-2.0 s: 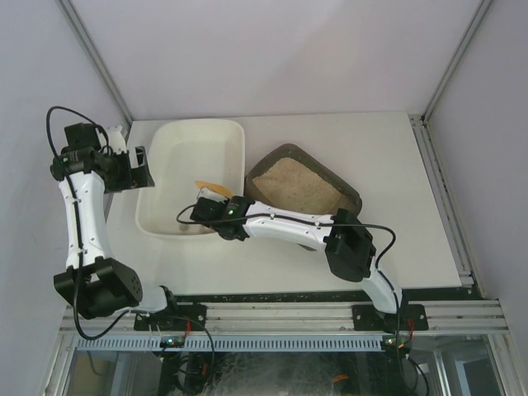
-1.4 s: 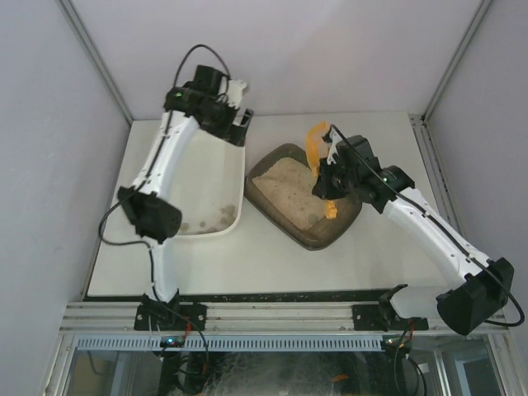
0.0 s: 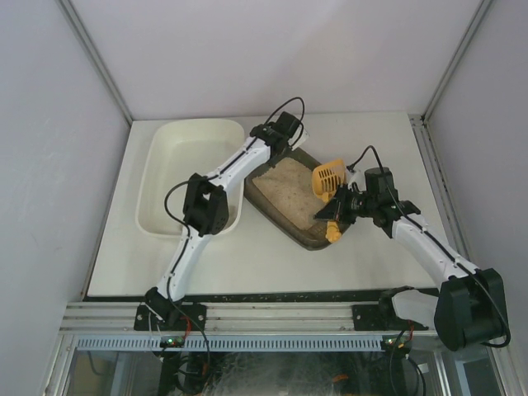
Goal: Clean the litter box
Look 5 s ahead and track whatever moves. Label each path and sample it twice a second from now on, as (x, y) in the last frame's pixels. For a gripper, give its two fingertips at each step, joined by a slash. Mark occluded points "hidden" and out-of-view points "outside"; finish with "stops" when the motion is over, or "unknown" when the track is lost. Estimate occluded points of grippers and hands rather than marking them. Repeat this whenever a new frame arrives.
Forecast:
orange slotted scoop: (330, 193) (335, 188) (340, 183) (348, 179) (352, 181) (354, 181) (363, 184) (364, 186) (362, 182) (344, 191) (337, 194)
dark litter tray with sand: (302, 196) (306, 198) (310, 199) (314, 200) (314, 204) (314, 204) (314, 204) (313, 203) (298, 205) (299, 205) (306, 209)
grey litter clump: (313, 219) hidden hidden hidden hidden hidden (338, 205) (337, 205) (324, 201) (312, 189) (303, 190)
grey litter clump: hidden hidden hidden hidden hidden hidden hidden hidden hidden (297, 176) (286, 183)
robot's left gripper: (266, 159)/(267, 161) (256, 168)/(258, 169) (255, 186)/(258, 187) (264, 208)/(270, 207) (268, 186)/(289, 193) (296, 143)/(303, 168) (312, 153)/(315, 175) (308, 169)/(308, 172) (286, 173)/(287, 174) (268, 190)/(269, 190) (267, 207)/(268, 207)
robot's right gripper: (315, 217)/(316, 218) (316, 215)/(317, 215) (319, 208)/(320, 208) (327, 203)/(327, 203) (329, 203)/(329, 203) (329, 202)/(329, 203) (338, 205)/(338, 206) (339, 207)/(339, 208) (336, 204)/(337, 204) (326, 211)/(326, 212) (324, 216)/(324, 217)

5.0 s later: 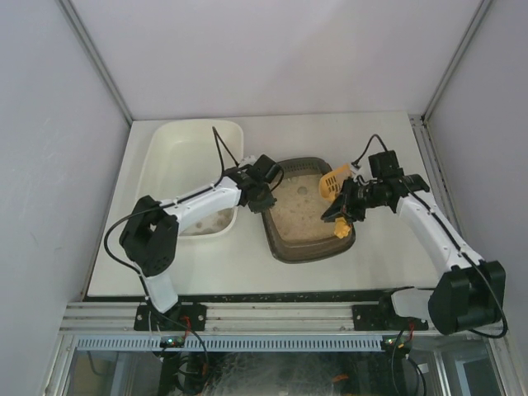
orange slotted scoop: (337, 195) (326, 193) (321, 196) (312, 200) (301, 196) (299, 192) (303, 190) (301, 181) (300, 173) (309, 191) (302, 203)
dark litter tray with sand: (306, 210) (306, 210) (306, 210) (305, 210) (300, 204) stops
grey litter clump: (302, 191) (302, 191) (302, 191) (298, 189) (289, 183) (283, 182) (287, 178) (287, 170) (290, 164) (299, 184) (294, 198)
grey litter clump: (285, 183) (284, 184) (284, 184) (282, 184) (272, 183) (267, 183) stops
robot's left gripper: (266, 209)/(271, 207) (257, 187)/(283, 177) (213, 147)/(235, 132) (212, 154)/(232, 139) (214, 163)/(234, 150) (219, 165)/(239, 152) (220, 166)/(240, 153) (220, 167)/(240, 156) (218, 169)/(240, 160) (212, 170)/(235, 162) (193, 153)/(220, 158)
robot's right gripper: (323, 219)/(324, 219) (319, 218)/(320, 218) (316, 217)/(318, 217) (307, 223)/(309, 223) (295, 219)/(296, 219) (290, 218)/(291, 219) (293, 214)/(294, 214) (289, 206)/(290, 207) (287, 199)/(287, 200) (303, 219)/(303, 220) (297, 232)/(298, 232)

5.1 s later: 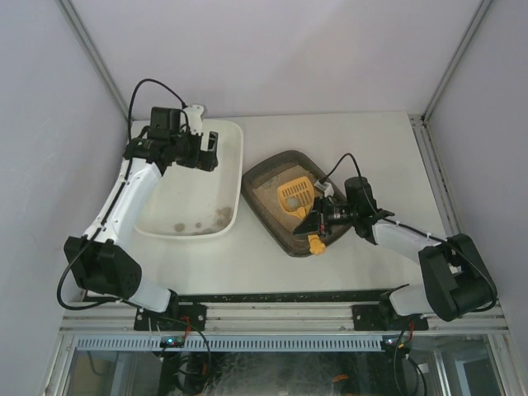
orange slotted scoop: (300, 207) (273, 201) (229, 198) (215, 199) (259, 181) (309, 181) (299, 197) (290, 194) (283, 194) (278, 193) (278, 193)
grey litter clump: (292, 202) hidden hidden hidden (205, 221) stops
robot's left gripper: (189, 156)/(216, 162) (142, 156)/(171, 158) (123, 169)/(151, 164) (121, 170)/(150, 165) (153, 140)/(178, 139) (248, 138)/(268, 135) (255, 145)/(274, 139) (260, 157)/(277, 150) (259, 159)/(277, 154) stops
robot's right gripper: (293, 233)/(293, 233) (262, 195)/(262, 195) (230, 221)/(232, 220) (237, 213)/(237, 212) (268, 196)/(269, 195) (305, 221)/(306, 221) (292, 218)/(293, 219) (279, 216)/(280, 217) (268, 213)/(269, 214) (262, 212)/(262, 213) (263, 212)/(263, 212)

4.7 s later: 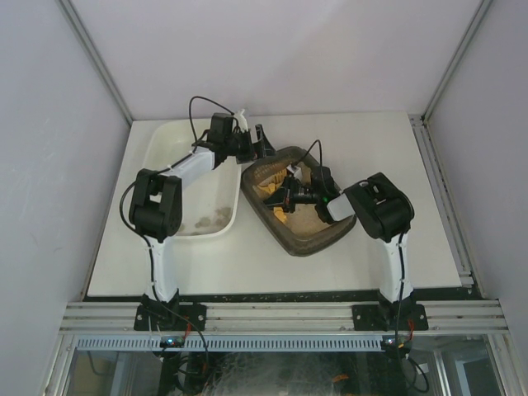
orange slotted scoop: (276, 191) (279, 195) (285, 199) (294, 195) (298, 198) (306, 192) (313, 189) (315, 198) (311, 200) (310, 198) (258, 180)
grey litter clump: (264, 185) (269, 190) (275, 196) (284, 191) (287, 190) (295, 182) (301, 178) (303, 190) (300, 193) (302, 195) (249, 178)
robot's left gripper: (259, 159)/(277, 155) (259, 161)/(277, 156) (258, 162)/(276, 158) (255, 166)/(273, 163) (243, 169)/(263, 169) (227, 171)/(247, 171) (222, 178)/(242, 178) (216, 176)/(237, 180) (204, 174)/(227, 180) (189, 176)/(212, 180) (161, 183)/(185, 183)
robot's right gripper: (259, 205)/(260, 206) (267, 216)/(268, 216) (277, 223)/(278, 224) (285, 223)/(286, 224) (290, 225)/(291, 225) (293, 205)/(293, 205) (301, 214)/(301, 214) (298, 222)/(298, 222) (295, 224)/(295, 224) (294, 221)/(294, 222) (250, 211)/(251, 212)

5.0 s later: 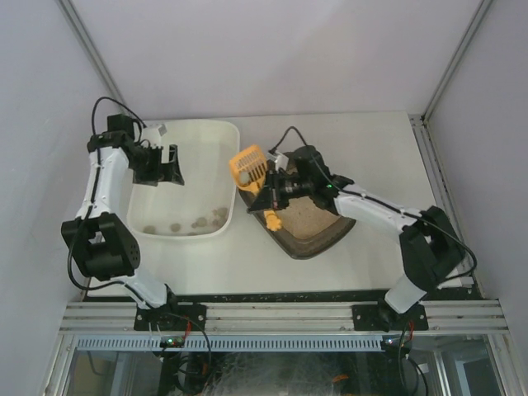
orange slotted scoop: (254, 178) (222, 195) (237, 203) (301, 183) (325, 193) (318, 209) (306, 212) (299, 204) (294, 198) (286, 194) (281, 194)
grey litter clump: (244, 177) hidden hidden (215, 219) stops
grey litter clump: hidden hidden hidden (285, 199) (285, 199) (285, 199) (284, 199) (283, 199) (280, 198) (274, 193) (270, 190)
robot's left gripper: (159, 184)/(183, 183) (133, 188)/(159, 183) (128, 165)/(154, 162) (209, 140)/(229, 147) (264, 159)/(280, 173) (259, 165)/(274, 179) (257, 179)/(273, 189) (259, 177)/(275, 183) stops
robot's right gripper: (248, 212)/(248, 212) (233, 225)/(234, 224) (241, 211)/(242, 210) (306, 187)/(307, 186) (320, 235)/(321, 235) (313, 236)/(314, 237) (300, 233)/(301, 234) (290, 225)/(291, 225) (284, 218)/(284, 219) (274, 213)/(275, 214) (264, 207)/(265, 208)

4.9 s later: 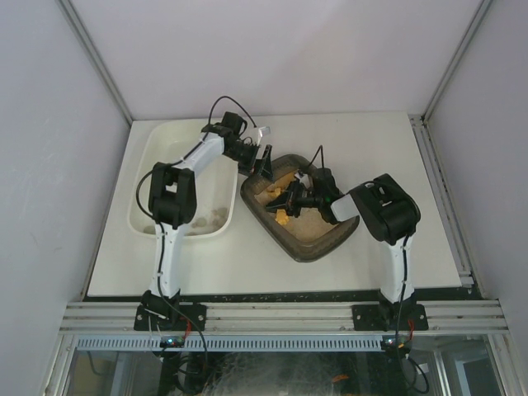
orange slotted scoop: (281, 194) (282, 195) (286, 197) (294, 199) (297, 200) (299, 195) (307, 177) (309, 177) (312, 188) (312, 198) (304, 195)
white plastic tub: (186, 179) (186, 179) (186, 179) (186, 179) (186, 179) (184, 179) (174, 179) stops
grey litter clump: (271, 190) (270, 191) (273, 192) (281, 194) (282, 193) (284, 185) (294, 169) (296, 170) (299, 181) (301, 195) (290, 186)
robot's left gripper: (261, 180)/(275, 182) (260, 180)/(275, 182) (260, 182)/(275, 183) (260, 182)/(275, 184) (260, 182)/(275, 184) (259, 182)/(274, 183) (239, 173)/(254, 175) (229, 185)/(243, 190) (207, 183)/(224, 195) (200, 185)/(219, 199) (172, 180)/(195, 186)
robot's right gripper: (265, 208)/(265, 209) (266, 211)/(266, 212) (278, 219)/(279, 220) (286, 221)/(287, 222) (289, 226)/(289, 226) (290, 219)/(291, 219) (294, 201)/(294, 201) (294, 197)/(294, 197) (301, 216)/(302, 216) (304, 227)/(305, 227) (286, 216)/(287, 216)

